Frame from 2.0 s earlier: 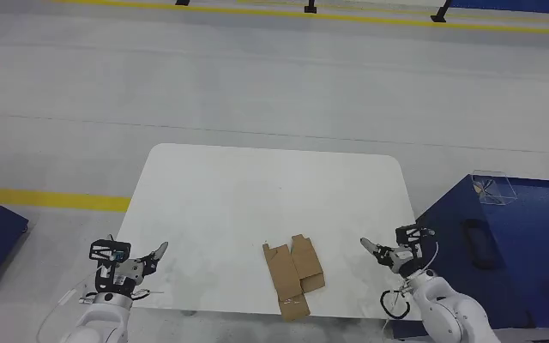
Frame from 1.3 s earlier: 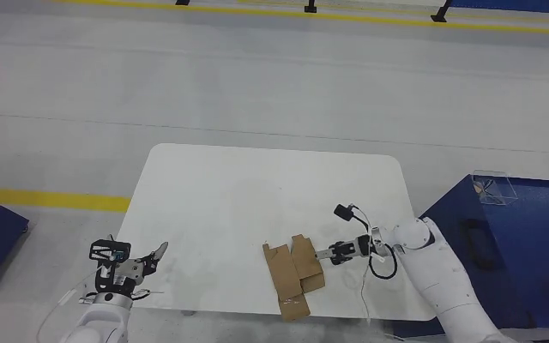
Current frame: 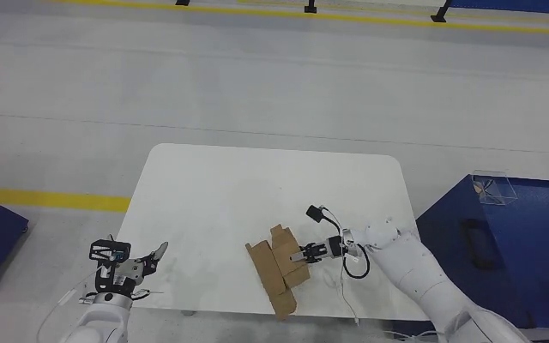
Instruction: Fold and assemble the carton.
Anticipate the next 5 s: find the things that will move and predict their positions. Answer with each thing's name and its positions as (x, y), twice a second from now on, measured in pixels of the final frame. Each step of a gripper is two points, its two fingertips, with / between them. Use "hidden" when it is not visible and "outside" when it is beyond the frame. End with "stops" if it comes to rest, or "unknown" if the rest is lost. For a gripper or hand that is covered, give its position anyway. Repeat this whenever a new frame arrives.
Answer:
brown cardboard carton: (278, 268) (274, 235) (300, 217) (307, 213) (311, 209) (450, 165) (389, 156) (409, 134) (401, 191) (366, 191) (435, 137)
robot's right gripper: (289, 259)/(290, 259) (294, 231)/(294, 231) (340, 216)/(339, 216) (339, 216)/(339, 216) (339, 215)/(339, 215) (485, 171)/(483, 172) (360, 171)/(361, 172) (416, 149)/(416, 150) (438, 193)/(437, 193) (385, 213)/(384, 212) (435, 164)/(435, 164)

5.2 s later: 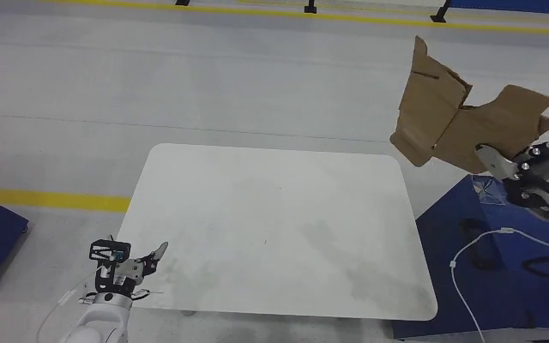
brown cardboard carton: (463, 116) (410, 150) (356, 184) (407, 197) (425, 189) (352, 227) (365, 208) (431, 170) (386, 174) (370, 196) (379, 221)
robot's right gripper: (474, 146)/(475, 145) (414, 167)/(415, 167) (372, 204)/(373, 203) (434, 208)/(435, 207) (448, 219)/(448, 218) (381, 244)/(380, 243) (394, 233)/(393, 232) (503, 174)/(502, 175) (370, 204)/(370, 204) (439, 180)/(438, 181) (400, 235)/(399, 236)

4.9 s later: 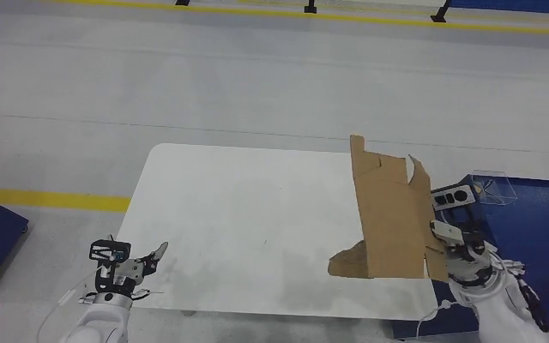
brown cardboard carton: (395, 216) (317, 242) (306, 249) (281, 271) (267, 286) (265, 291) (258, 266) (261, 230) (282, 242) (284, 244) (303, 243)
robot's left gripper: (113, 237)/(169, 244) (113, 237)/(169, 244) (137, 234)/(182, 240) (216, 276)/(213, 266) (242, 285)/(243, 280) (251, 291)/(251, 291) (249, 271)/(249, 270) (240, 228)/(239, 228) (263, 243)/(262, 243) (262, 241)/(262, 241) (238, 216)/(191, 210)
robot's right gripper: (429, 225)/(428, 225) (345, 245)/(344, 246) (338, 243)/(338, 244) (300, 271)/(300, 272) (288, 288)/(288, 288) (290, 286)/(285, 290) (317, 265)/(289, 273) (362, 280)/(320, 247) (325, 289)/(298, 252) (295, 270)/(295, 270) (320, 256)/(320, 256)

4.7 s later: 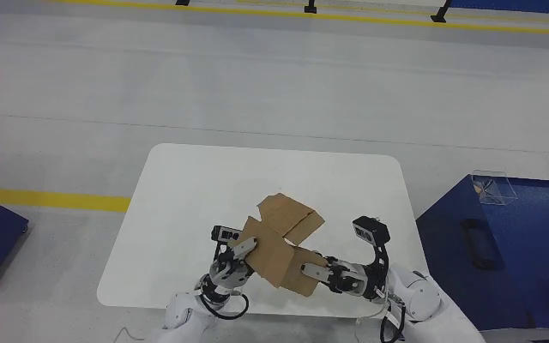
brown cardboard carton: (283, 244) (316, 242) (288, 282) (275, 300) (277, 300) (279, 300) (283, 293) (287, 285) (282, 288) (280, 289) (278, 292)
robot's left gripper: (263, 239)/(255, 238) (212, 206)/(153, 202) (243, 225)/(186, 209) (260, 262)/(219, 223) (268, 290)/(245, 247) (261, 276)/(230, 240) (233, 273)/(240, 273) (231, 276)/(261, 284) (238, 277)/(273, 286) (261, 280)/(263, 281) (265, 274)/(265, 274)
robot's right gripper: (301, 267)/(301, 266) (327, 259)/(327, 259) (304, 312)/(304, 311) (297, 315)/(297, 314) (299, 313)/(299, 312) (298, 302)/(298, 301) (315, 275)/(315, 274) (308, 285)/(308, 285) (302, 291)/(302, 291) (299, 293)/(299, 293) (303, 288)/(303, 280)

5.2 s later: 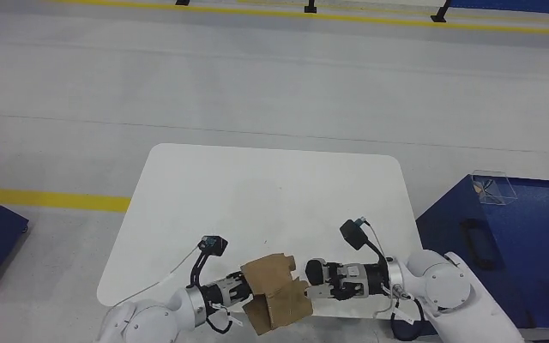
brown cardboard carton: (276, 294) (276, 274) (279, 258) (277, 248) (275, 247) (274, 245) (274, 244) (280, 254) (286, 260) stops
robot's left gripper: (264, 274)/(264, 274) (264, 266)/(264, 266) (273, 262)/(273, 262) (280, 266)/(280, 265) (279, 263)/(279, 262) (275, 254)/(275, 254) (277, 256)/(276, 256) (280, 266)/(280, 266) (286, 273)/(286, 273) (285, 272)/(285, 271) (284, 267)/(284, 266)
robot's right gripper: (307, 295)/(306, 272) (340, 259)/(339, 235) (333, 237)/(350, 219) (318, 246)/(342, 227) (297, 265)/(323, 243) (306, 259)/(328, 234) (304, 255)/(328, 231) (307, 244)/(336, 223) (301, 239)/(331, 221) (310, 232)/(336, 219) (308, 247)/(333, 229)

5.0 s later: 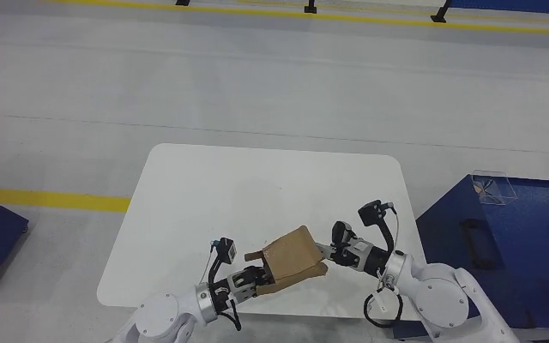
brown cardboard carton: (290, 262) (284, 252) (274, 238) (272, 233) (277, 244) stops
robot's left gripper: (284, 267)/(284, 266) (283, 264)/(283, 264) (278, 252)/(278, 252) (275, 245)/(275, 244) (280, 254)/(280, 253) stops
robot's right gripper: (308, 247)/(333, 229) (297, 247)/(321, 231) (313, 233)/(337, 221) (309, 238)/(336, 226) (299, 247)/(326, 228) (300, 247)/(327, 228) (309, 229)/(339, 215) (304, 222)/(345, 203) (293, 235)/(332, 211) (286, 239)/(327, 213) (299, 226)/(338, 207)

